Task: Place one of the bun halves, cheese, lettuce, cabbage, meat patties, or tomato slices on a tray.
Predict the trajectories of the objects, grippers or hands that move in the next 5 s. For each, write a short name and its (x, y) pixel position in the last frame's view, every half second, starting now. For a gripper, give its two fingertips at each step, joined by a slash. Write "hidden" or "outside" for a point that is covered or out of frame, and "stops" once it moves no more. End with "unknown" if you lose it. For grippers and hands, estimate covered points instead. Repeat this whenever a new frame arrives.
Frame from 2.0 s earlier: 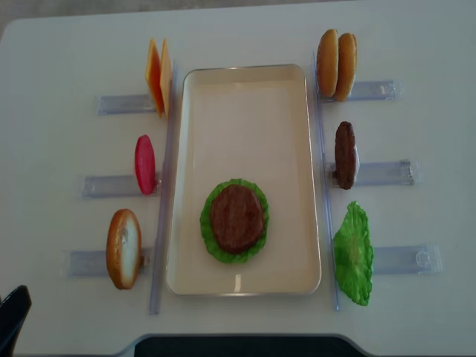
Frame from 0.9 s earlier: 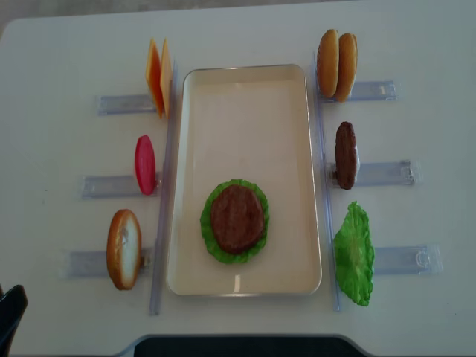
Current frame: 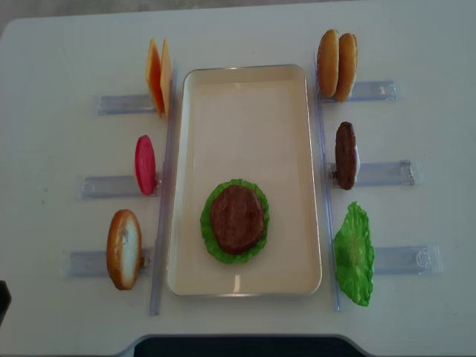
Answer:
black robot gripper: (0, 283)/(4, 282) (0, 227)/(2, 223) (1, 106)/(28, 95) (36, 74)/(61, 64) (70, 42)/(95, 34) (101, 20)/(125, 13) (120, 38)/(143, 32) (138, 56)/(162, 51) (155, 73)/(178, 70) (158, 86)/(180, 85) (158, 87)/(177, 87)

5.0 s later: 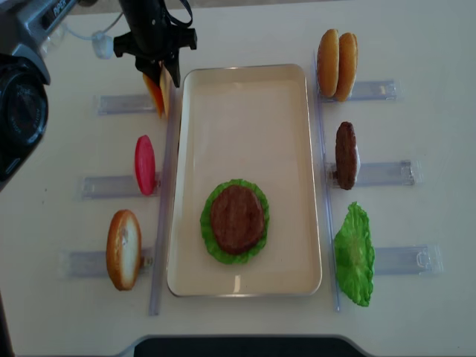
orange cheese slice: (165, 78) (163, 77) (152, 71) (141, 64) (127, 83) (104, 167) (112, 192) (186, 164) (239, 175) (258, 174) (240, 184)
black robot gripper: (158, 87)/(178, 87) (159, 86)/(168, 87) (147, 78)/(155, 79) (135, 71)/(142, 71) (120, 90)/(126, 91) (97, 182)/(103, 182) (107, 205)/(112, 204) (181, 176)/(186, 175) (235, 186)/(240, 184) (254, 186)/(259, 185) (235, 193)/(239, 191)

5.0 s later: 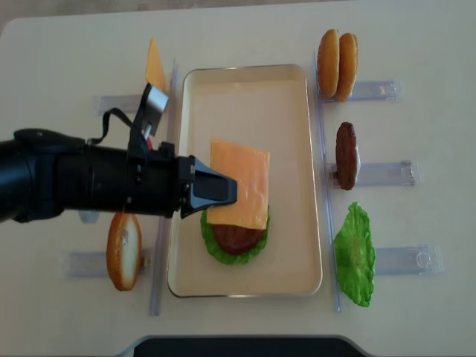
orange cheese slice: (239, 184) (246, 202) (237, 201) (228, 207) (225, 209) (227, 216) (227, 216) (229, 209) stops
black robot gripper: (234, 193)/(237, 191) (240, 209)/(244, 207) (231, 208)/(235, 206) (223, 214)/(226, 213) (220, 216)/(223, 214) (222, 223)/(225, 221) (222, 223)/(226, 221) (223, 216)/(227, 214) (224, 216)/(227, 214) (222, 217)/(228, 213) (217, 221)/(228, 211)

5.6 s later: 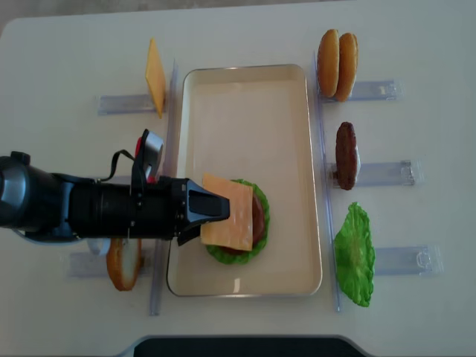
orange cheese slice: (227, 213) (225, 215) (222, 212) (218, 206) (219, 209) stops
black robot gripper: (212, 225)/(229, 209) (209, 224)/(231, 202) (201, 214)/(225, 193) (192, 198)/(215, 181) (193, 201)/(212, 184) (195, 171)/(217, 160) (141, 130)/(169, 129) (94, 111)/(124, 113) (46, 114)/(76, 112) (9, 143)/(37, 138) (0, 216)/(22, 210)

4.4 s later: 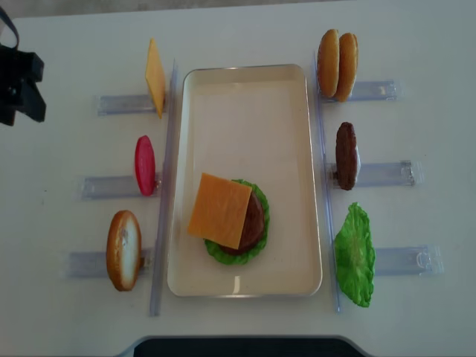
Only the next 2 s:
black robot gripper: (12, 123)/(42, 118) (0, 194)/(22, 188) (0, 272)/(25, 267) (0, 280)/(16, 275) (0, 288)/(7, 283)

